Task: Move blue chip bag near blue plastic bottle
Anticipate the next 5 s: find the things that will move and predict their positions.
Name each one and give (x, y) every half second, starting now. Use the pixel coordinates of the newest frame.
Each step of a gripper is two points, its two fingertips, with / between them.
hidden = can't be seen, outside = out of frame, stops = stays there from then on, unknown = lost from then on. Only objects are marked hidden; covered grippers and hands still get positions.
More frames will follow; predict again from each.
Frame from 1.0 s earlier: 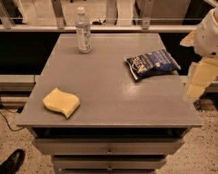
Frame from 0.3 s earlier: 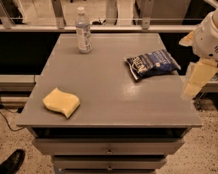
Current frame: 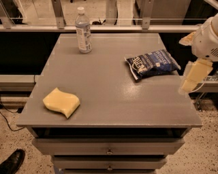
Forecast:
blue chip bag: (152, 64) (152, 64) (152, 63) (152, 62) (154, 57) (152, 55) (150, 52) (145, 46) (133, 35) (122, 34) (114, 34)
robot gripper with yellow fingers: (182, 92)/(180, 42) (170, 85)/(172, 41) (162, 78)/(166, 45) (157, 71)/(160, 50) (156, 60)/(158, 51) (155, 53)/(157, 47) (154, 49)/(155, 43) (148, 44)/(149, 38) (137, 34)/(137, 28) (126, 33)/(125, 27) (119, 33)/(118, 28)

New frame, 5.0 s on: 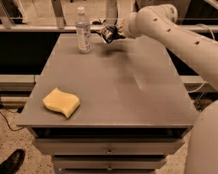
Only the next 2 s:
blue chip bag: (114, 34) (111, 36) (108, 38) (108, 41) (108, 40)
robot gripper with yellow fingers: (119, 33)/(118, 28) (115, 35)/(114, 29) (112, 37)/(111, 31) (110, 43)/(112, 28) (112, 54)/(119, 13)

